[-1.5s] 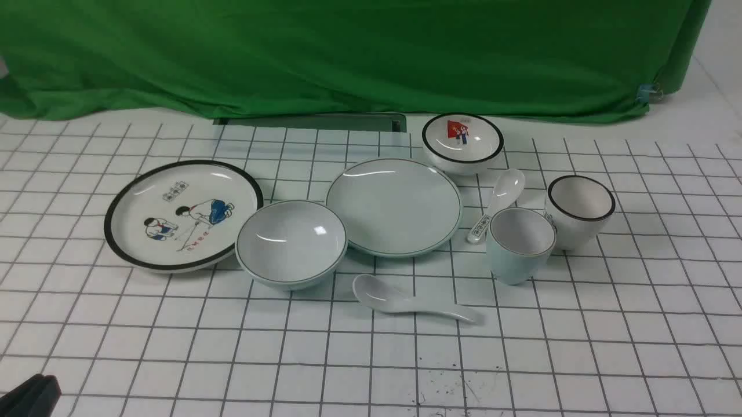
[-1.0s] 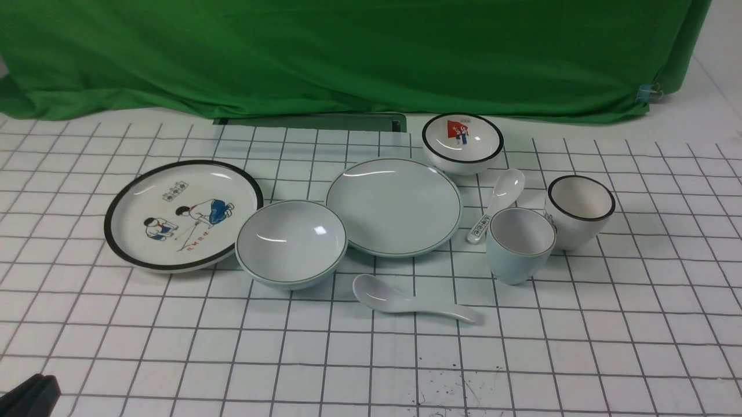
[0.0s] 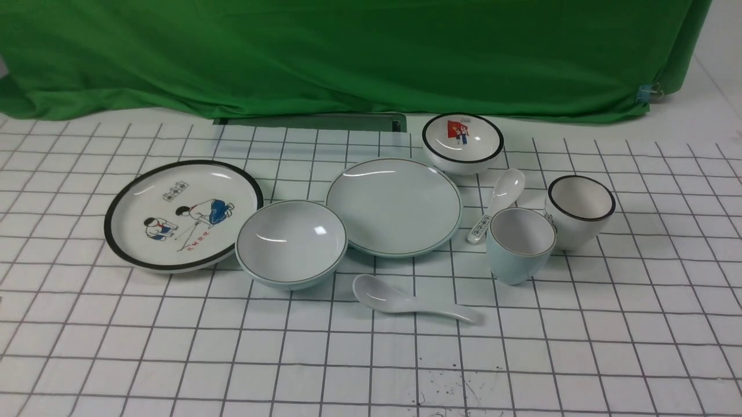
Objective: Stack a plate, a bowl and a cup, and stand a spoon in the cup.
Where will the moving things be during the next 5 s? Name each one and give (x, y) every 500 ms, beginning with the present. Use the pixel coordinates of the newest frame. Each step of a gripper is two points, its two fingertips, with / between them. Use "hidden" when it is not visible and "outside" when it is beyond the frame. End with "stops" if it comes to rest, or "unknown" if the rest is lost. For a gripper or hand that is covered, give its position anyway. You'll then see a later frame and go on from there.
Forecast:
pale blue bowl: (291, 244) (291, 244) (291, 244) (292, 245) (317, 234) (374, 205) (390, 197) stops
pale blue cup: (519, 244) (519, 244) (519, 244) (519, 244) (519, 244) (519, 244) (519, 244) (514, 244) (469, 206) (398, 162) (397, 173)
robot's left gripper: outside outside (142, 164)/(143, 164) (213, 251)/(251, 254) (260, 221)/(262, 221) (346, 176)/(348, 177) (342, 182)/(362, 185) (312, 95)/(355, 104) (264, 183)/(292, 191) (265, 262)/(291, 271) (230, 260)/(257, 270)
robot's right gripper: outside outside outside (625, 382)/(626, 381) (610, 377)/(611, 376) (591, 345)/(597, 341) (547, 246)/(581, 237) (521, 245)/(549, 240) (513, 163)/(520, 160) (415, 171)/(420, 168) (412, 155)/(441, 141)

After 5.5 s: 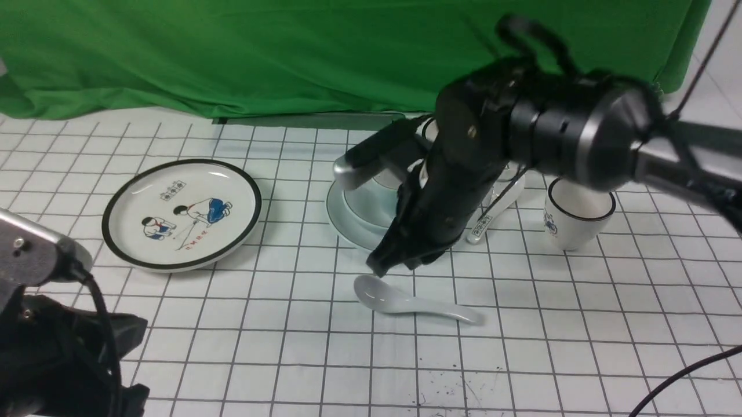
plain white ceramic spoon: (410, 301) (407, 312) (463, 365) (470, 343) (462, 299) (454, 255) (423, 200) (392, 153) (387, 152) stops
robot's left gripper: (135, 328)/(135, 328) (140, 309)/(140, 309) (147, 312)/(147, 312) (150, 313)/(150, 313) (162, 317)/(162, 317) (162, 308)/(162, 308) (161, 290)/(161, 290) (157, 290)/(157, 290) (153, 290)/(153, 290) stops
robot's right gripper: (407, 256)/(407, 255) (352, 281)/(353, 280) (393, 332)/(393, 332) (473, 345)/(513, 332) (485, 377)/(526, 371) (455, 283)/(469, 277) (363, 112)/(375, 103) (375, 126)/(387, 118) (390, 131)/(409, 116) (616, 92)/(618, 91) (665, 388)/(667, 386)

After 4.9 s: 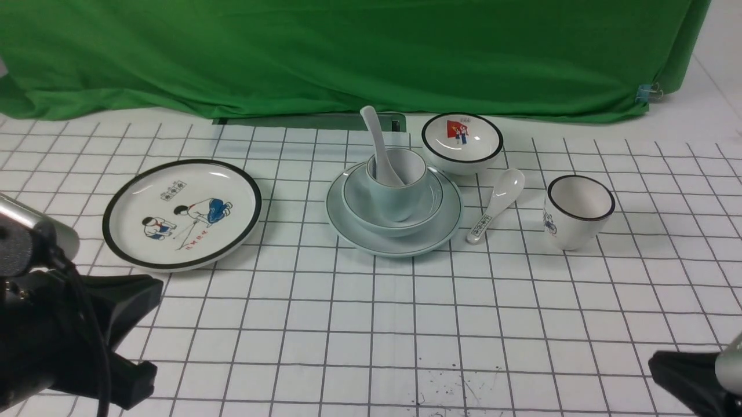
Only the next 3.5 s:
robot's left gripper: (151, 289)/(151, 289) (150, 288)/(150, 288) (150, 283)/(150, 283) (150, 271)/(150, 271) (53, 292)/(53, 292) (47, 389)/(48, 389) (52, 388)/(55, 389) (52, 388)/(55, 389)
robot's right gripper: (659, 360)/(660, 358) outside outside outside outside stops

